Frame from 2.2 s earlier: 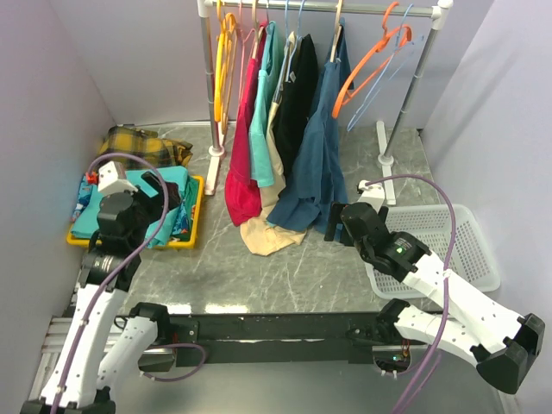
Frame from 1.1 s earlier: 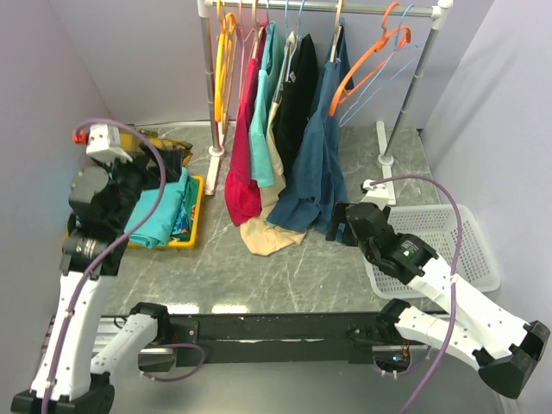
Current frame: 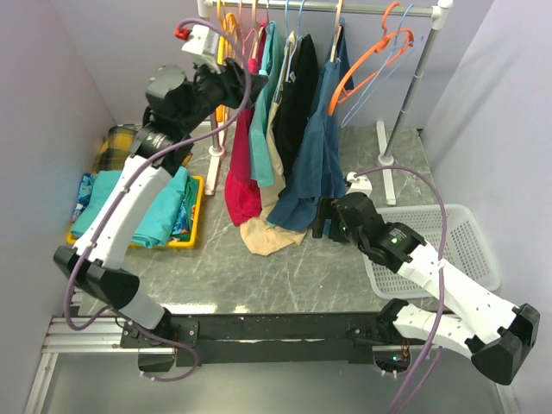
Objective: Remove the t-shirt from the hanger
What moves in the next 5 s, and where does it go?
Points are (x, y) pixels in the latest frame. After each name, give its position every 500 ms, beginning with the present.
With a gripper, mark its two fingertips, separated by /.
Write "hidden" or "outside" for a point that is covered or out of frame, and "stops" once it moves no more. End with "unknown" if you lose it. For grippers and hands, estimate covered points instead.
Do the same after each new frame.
teal t-shirt: (264, 105) (263, 105) (260, 105) (260, 105) (262, 105) (262, 105) (264, 105) (260, 103) (240, 116) (201, 146) (189, 195)
light blue plastic hanger: (268, 43) (268, 43) (268, 43) (268, 43) (268, 44) (269, 45) (271, 44) (265, 38) (236, 45) (180, 68) (180, 133)
robot's left gripper: (249, 72)/(268, 77) (264, 70)/(279, 70) (257, 72)/(278, 72) (249, 62)/(269, 62) (257, 70)/(275, 71) (261, 78)/(279, 79) (269, 80)/(272, 81) (268, 77)/(272, 77) (244, 97)/(248, 98) (172, 152)/(175, 153) (151, 181)/(154, 183)
robot's right gripper: (313, 223)/(342, 224) (311, 221)/(340, 223) (309, 221)/(338, 223) (307, 222)/(336, 224) (307, 222)/(336, 224) (308, 222)/(337, 225) (309, 222)/(337, 225) (309, 222)/(337, 225) (312, 222)/(341, 225) (317, 216)/(347, 217) (320, 194)/(353, 193)

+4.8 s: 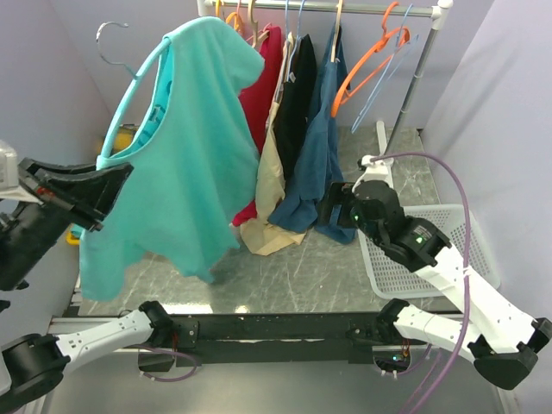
teal t-shirt: (179, 162) (200, 234) (213, 252) (223, 258) (232, 261) (247, 259) (263, 256) (270, 258) (275, 260) (279, 258) (282, 253)
light blue plastic hanger: (150, 81) (215, 194) (244, 226) (261, 239) (275, 247) (279, 242) (281, 233) (289, 235) (299, 238) (311, 239) (325, 238)
robot's left gripper: (129, 159)/(132, 161) (185, 236)/(187, 239) (189, 262)/(190, 266) (216, 259)/(217, 263) (222, 260)/(222, 263) (222, 245)/(225, 260) (175, 204)/(202, 224) (187, 217)/(206, 226) (208, 226)/(208, 226) (199, 192)/(199, 192) (185, 185)/(185, 185)
robot's right gripper: (317, 204)/(349, 205) (318, 196)/(348, 184) (291, 228)/(305, 194) (270, 246)/(282, 214) (265, 240)/(271, 223) (273, 253)/(274, 250) (293, 232)/(294, 228) (305, 237)/(307, 233) (309, 238)/(311, 234) (323, 239)/(325, 235) (350, 240)/(353, 236)

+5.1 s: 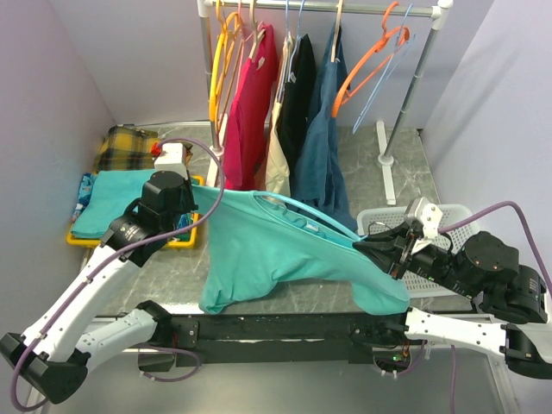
teal t-shirt: (283, 251) (288, 263) (293, 274) (288, 279) (281, 276) (275, 275) (268, 278) (264, 276) (261, 274) (264, 273) (262, 281)
light blue plastic hanger: (329, 238) (324, 238) (319, 238) (296, 243) (283, 239) (270, 235) (254, 231) (242, 237) (238, 231) (238, 233) (222, 264)
robot's left gripper: (186, 186)/(186, 186) (182, 185)/(182, 185) (159, 188)/(184, 186) (188, 190)/(212, 204) (221, 205)/(234, 230) (229, 216)/(235, 228) (214, 221)/(221, 235) (203, 232)/(211, 245) (200, 225)/(209, 236) (201, 225)/(209, 236) (208, 229)/(209, 230)
robot's right gripper: (352, 240)/(354, 236) (357, 241)/(359, 237) (338, 237)/(341, 234) (294, 234)/(296, 230) (261, 227)/(262, 223) (254, 224)/(254, 220) (258, 229)/(263, 209) (288, 233)/(301, 211) (286, 246)/(302, 228) (281, 232)/(296, 218) (255, 246)/(267, 226)

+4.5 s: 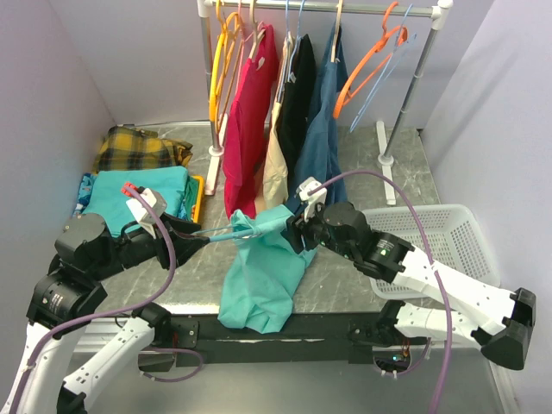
teal t-shirt: (264, 273) (262, 282) (262, 284) (264, 278) stops
light blue plastic hanger: (238, 233) (221, 267) (210, 287) (210, 287) (210, 287) (210, 287) (210, 287) (210, 285) (210, 283) (211, 282) (216, 280)
robot's left gripper: (201, 225)/(209, 236) (208, 229)/(208, 229) (206, 224)/(206, 224) (184, 210)/(204, 219) (172, 209)/(199, 217) (168, 211)/(197, 219) (164, 211)/(195, 219) (162, 211)/(192, 220) stops
robot's right gripper: (280, 233)/(296, 219) (253, 245)/(264, 228) (244, 272)/(251, 256) (221, 318)/(222, 312) (209, 317)/(210, 313) (215, 311)/(216, 308) (216, 311)/(216, 311) (221, 318)/(224, 304) (215, 313)/(219, 295) (219, 305)/(222, 292) (220, 301)/(220, 301)

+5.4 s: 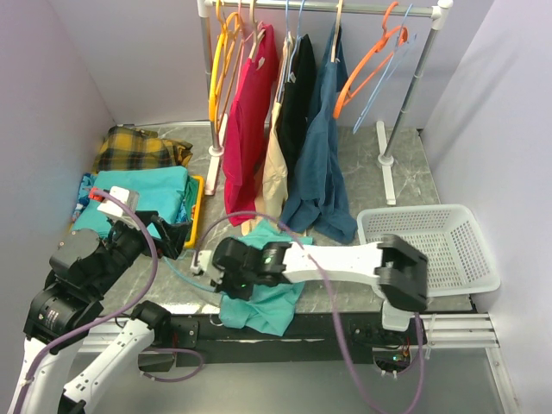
teal t-shirt: (263, 277) (267, 278) (271, 277) (271, 277) (271, 277) (274, 275) (275, 274) (277, 274) (275, 272) (271, 271) (272, 268)
light blue plastic hanger: (224, 276) (250, 268) (264, 253) (266, 253) (266, 254) (269, 247) (269, 245) (263, 247) (260, 241) (257, 232) (253, 232)
robot's left gripper: (158, 211)/(190, 220) (172, 217)/(201, 234) (202, 233)/(219, 261) (223, 225)/(234, 256) (225, 236)/(231, 268) (228, 242)/(232, 259) (227, 241)/(232, 258) (221, 249)/(226, 267) (212, 232)/(221, 244) (216, 235)/(225, 242) (211, 241)/(220, 248)
robot's right gripper: (232, 294)/(232, 294) (255, 280)/(255, 280) (273, 273)/(273, 273) (273, 271)/(273, 271) (272, 265)/(272, 265) (272, 262)/(272, 262) (272, 261)/(272, 260) (276, 250)/(271, 239) (287, 215)/(297, 203) (309, 207)/(326, 197) (314, 226)/(333, 215)

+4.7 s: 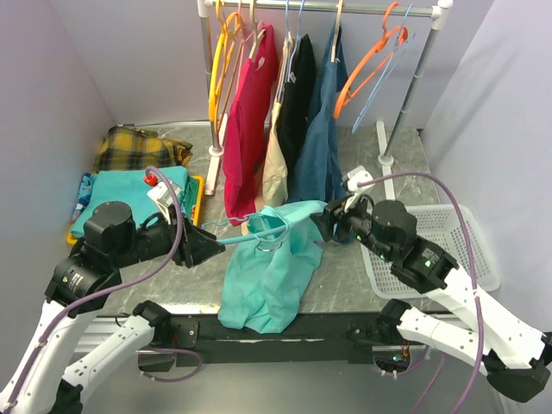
light blue plastic hanger: (256, 229) (252, 233) (247, 238) (239, 238) (245, 231) (260, 222) (264, 221) (265, 226) (271, 244) (271, 261) (261, 279)
robot's left gripper: (216, 238)/(225, 244) (208, 244)/(217, 251) (201, 252)/(209, 260) (193, 255)/(202, 264) (184, 252)/(192, 262) (213, 237)/(222, 244) (218, 234)/(226, 241) (218, 237)/(226, 245) (221, 245)/(227, 253) (221, 252)/(226, 261) (198, 232)/(208, 262)
robot's right gripper: (310, 214)/(329, 202) (310, 228)/(329, 217) (326, 203)/(326, 203) (344, 200)/(344, 200) (322, 216)/(327, 215) (312, 229)/(323, 217) (285, 246)/(298, 226) (286, 241)/(308, 215) (278, 241)/(285, 228) (281, 261)/(281, 258) (281, 284)/(280, 279)

